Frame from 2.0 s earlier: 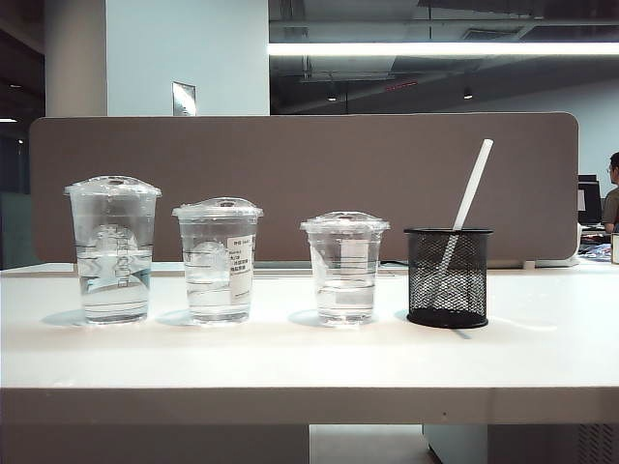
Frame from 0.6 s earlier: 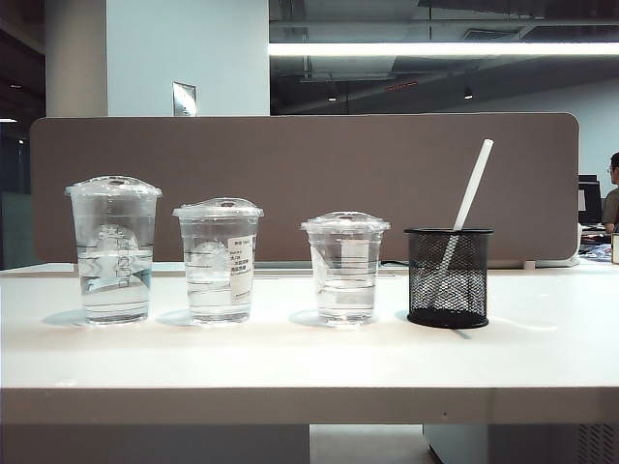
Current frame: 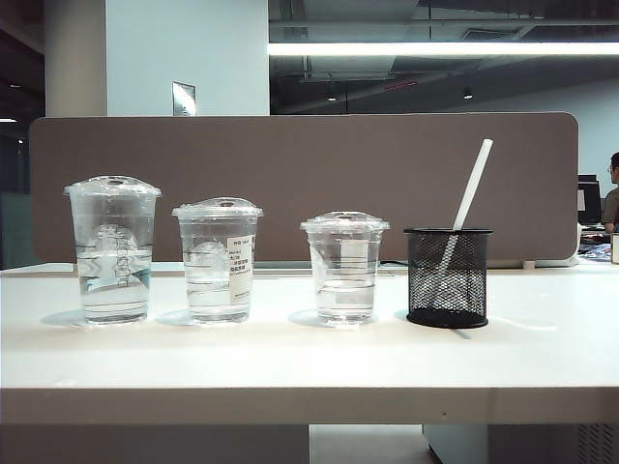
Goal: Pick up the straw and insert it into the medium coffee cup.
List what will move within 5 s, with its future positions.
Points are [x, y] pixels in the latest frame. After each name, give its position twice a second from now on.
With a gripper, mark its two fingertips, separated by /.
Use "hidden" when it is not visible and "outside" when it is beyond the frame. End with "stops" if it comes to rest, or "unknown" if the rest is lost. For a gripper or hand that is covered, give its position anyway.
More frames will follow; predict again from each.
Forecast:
white straw: [458, 229] [458, 229] [458, 229] [458, 229] [458, 229] [458, 229] [458, 229] [458, 229] [450, 214] [418, 98] [310, 38]
black mesh pen holder: [448, 277] [448, 277] [448, 277] [448, 277] [448, 277] [448, 277] [448, 277] [448, 277] [433, 277] [412, 275] [405, 274]
robot's right gripper: outside outside outside outside [614, 102]/[614, 102] outside [519, 201]/[555, 213] [463, 193]/[501, 207] [463, 198]/[468, 200] [438, 51]/[441, 52] [304, 9]/[307, 11]

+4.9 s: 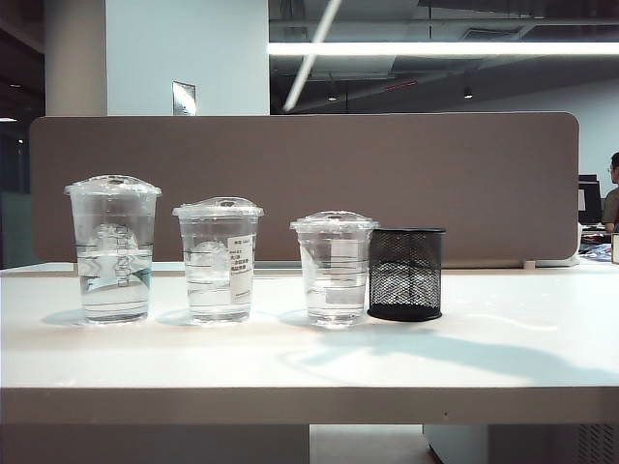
white straw: [328, 17] [267, 86] [262, 104] [236, 189] [226, 222] stops
robot's right gripper: outside [275, 49]/[279, 51] [270, 71]/[273, 72] [248, 79]/[288, 93] outside outside outside [532, 179]/[532, 179] [559, 249]/[560, 249] [590, 321]/[590, 321] [600, 239]/[601, 239]

